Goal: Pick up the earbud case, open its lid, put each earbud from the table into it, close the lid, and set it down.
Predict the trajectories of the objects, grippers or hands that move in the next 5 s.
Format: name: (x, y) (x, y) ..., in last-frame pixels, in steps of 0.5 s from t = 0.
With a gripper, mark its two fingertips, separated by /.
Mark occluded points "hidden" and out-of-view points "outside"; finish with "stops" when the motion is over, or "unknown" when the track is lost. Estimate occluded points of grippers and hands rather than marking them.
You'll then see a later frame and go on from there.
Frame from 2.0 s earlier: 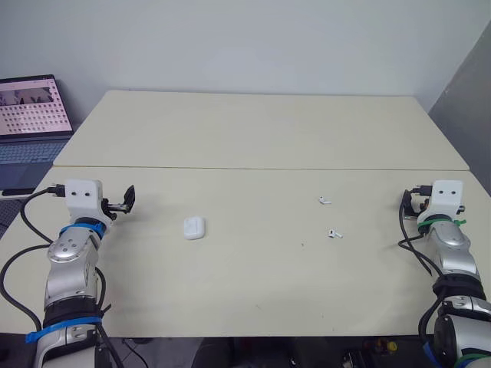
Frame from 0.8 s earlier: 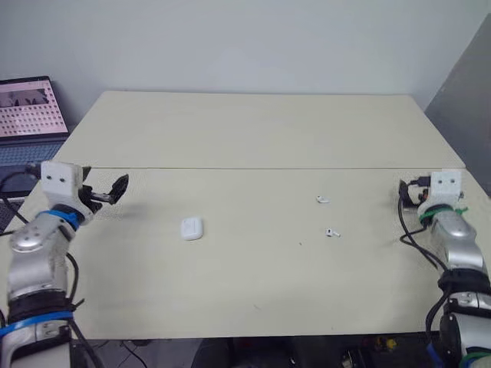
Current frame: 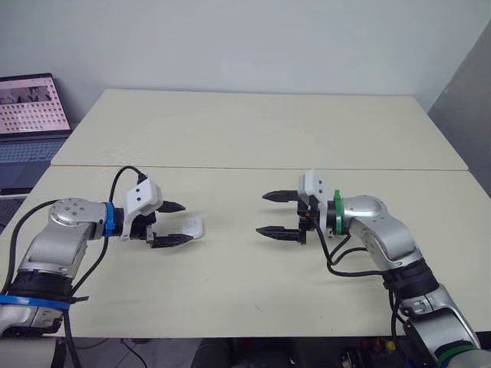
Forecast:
white earbud case: (193, 228) (193, 230) (219, 197) (235, 188) (241, 187) (247, 185) (255, 195) (243, 201) (245, 196) stops
left gripper: (194, 238)/(186, 209) (194, 244)/(189, 219) (222, 210)/(216, 184) (236, 202)/(233, 173) (242, 201)/(239, 173) (247, 204)/(241, 167) (239, 207)/(235, 178) (242, 207)/(240, 184) (245, 202)/(244, 191) (246, 202)/(241, 190) (246, 208)/(240, 197)
right gripper: (255, 230)/(262, 197) (256, 232)/(263, 199) (254, 221)/(265, 200) (234, 207)/(250, 195) (230, 198)/(245, 192) (236, 193)/(248, 188) (249, 201)/(256, 191) (242, 207)/(245, 194) (246, 205)/(249, 190) (252, 205)/(266, 177) (265, 188)/(283, 169)

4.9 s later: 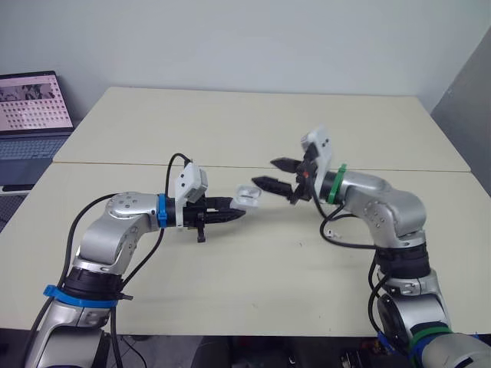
white earbud case: (245, 198) (241, 181) (238, 185) (238, 187) (234, 193) (232, 196) (235, 190) (247, 170) (249, 169) stops
white earbud: (335, 234) (335, 234) (335, 234) (341, 232) (390, 244) (418, 251) (381, 226) (256, 140) (252, 148) (249, 156) (246, 163)
left gripper: (246, 212)/(241, 200) (245, 192)/(238, 185) (243, 195)/(236, 189) (244, 198)/(236, 192) (240, 203)/(232, 197) (237, 206)/(230, 200) (241, 200)/(233, 194) (255, 181)/(247, 176) (256, 180)/(248, 175) stops
right gripper: (251, 179)/(270, 162) (319, 222)/(333, 199) (322, 242)/(332, 217) (333, 235)/(336, 228) (383, 249)/(383, 233) (411, 257)/(410, 239) (375, 231)/(376, 223) (250, 140)/(255, 133) (246, 148)/(251, 141) (241, 156)/(246, 149) (239, 166)/(246, 157)

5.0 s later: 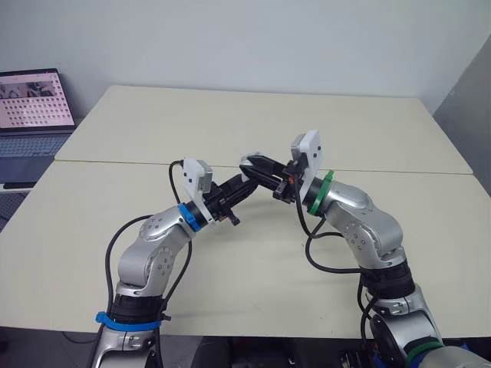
white earbud case: (252, 166) (252, 166) (251, 165) (250, 165) (242, 172) (234, 181) (227, 188) stops
white earbud: (246, 163) (247, 162) (245, 161) (245, 164) (292, 189) (350, 220) (398, 245) stops
left gripper: (259, 180)/(250, 173) (259, 179)/(250, 173) (257, 179)/(249, 172) (256, 179)/(248, 172) (249, 185)/(241, 178) (240, 192)/(232, 186) (233, 199)/(225, 193) stops
right gripper: (239, 166)/(246, 157) (240, 169)/(258, 150) (239, 171)/(256, 149) (239, 169)/(247, 158) (286, 194)/(290, 185) (346, 225)/(346, 216) (394, 250)/(392, 241) (395, 251)/(394, 238) (395, 251)/(395, 236) (393, 250)/(393, 236) (392, 249)/(393, 235)

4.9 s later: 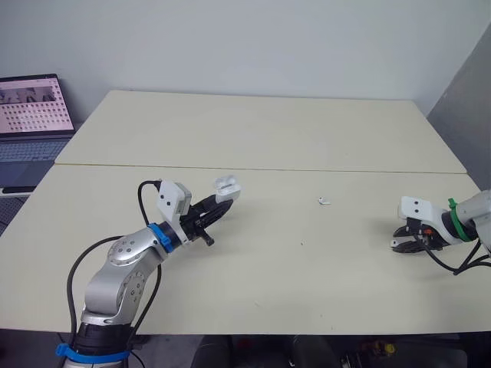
white earbud: (325, 201) (325, 201) (325, 201) (325, 201) (325, 201) (325, 201) (325, 201) (341, 205) (366, 212) (379, 219) (391, 225)
right gripper: (392, 249)/(393, 235) (391, 249)/(392, 235) (391, 250)/(391, 235) (359, 210)/(362, 197) (333, 197)/(340, 186) (320, 206)/(329, 186) (318, 208)/(325, 190) (336, 210)/(339, 199) (362, 216)/(362, 208) (374, 223)/(374, 213) (387, 230)/(386, 218)

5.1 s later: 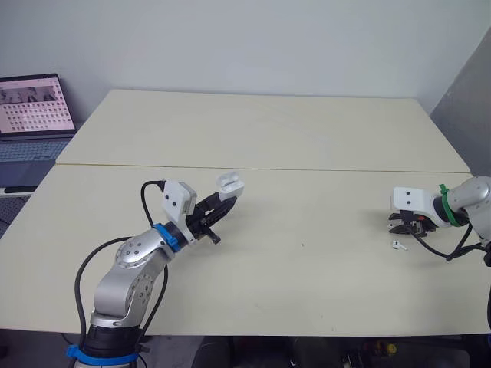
white earbud case: (230, 186) (230, 188) (229, 189) (229, 189) (229, 190) (227, 190) (228, 188) (241, 173) (245, 158) stops
white earbud: (394, 226) (394, 227) (394, 227) (394, 226) (393, 226) (393, 226) (394, 226) (298, 173) (260, 146) (244, 147) (241, 153)
left gripper: (237, 196)/(228, 190) (237, 199)/(227, 193) (236, 200)/(227, 194) (236, 200)/(227, 193) (235, 200)/(226, 194) (234, 200)/(225, 194) (235, 198)/(225, 192) (248, 184)/(239, 178) (253, 169)/(244, 164) (256, 168)/(246, 162) (257, 169)/(247, 163)
right gripper: (389, 232)/(388, 219) (401, 241)/(400, 227) (401, 242)/(400, 228) (394, 237)/(394, 224) (387, 233)/(387, 221) (388, 232)/(388, 220) (390, 230)/(390, 222) (294, 176)/(298, 169) (257, 145)/(262, 142) (239, 144)/(246, 142) (238, 150)/(245, 148)

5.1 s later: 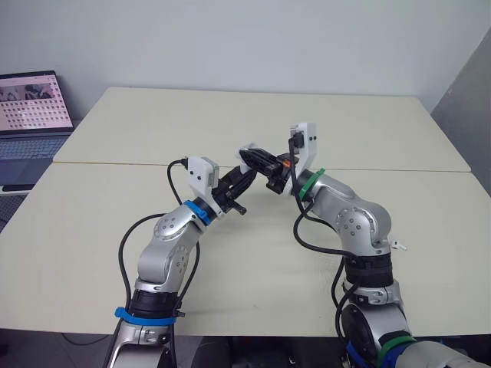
white earbud case: (248, 158) (249, 159) (249, 158) (249, 156) (231, 162) (221, 167) (219, 168) stops
white earbud: (242, 154) (238, 164) (241, 193) (262, 228) (266, 235) (274, 233) (286, 229) (328, 213) (338, 223) stops
left gripper: (257, 169)/(247, 163) (257, 171)/(248, 164) (257, 170)/(248, 163) (257, 168)/(248, 161) (239, 174)/(229, 168) (229, 178)/(219, 172) stops
right gripper: (239, 151)/(245, 149) (239, 152)/(248, 149) (245, 147)/(259, 144) (261, 136)/(275, 134) (269, 197)/(278, 187) (276, 229)/(281, 217) (284, 230)/(288, 221) (325, 217)/(329, 210) (336, 215)/(347, 209) (341, 204)/(350, 200) (343, 215)/(345, 212)

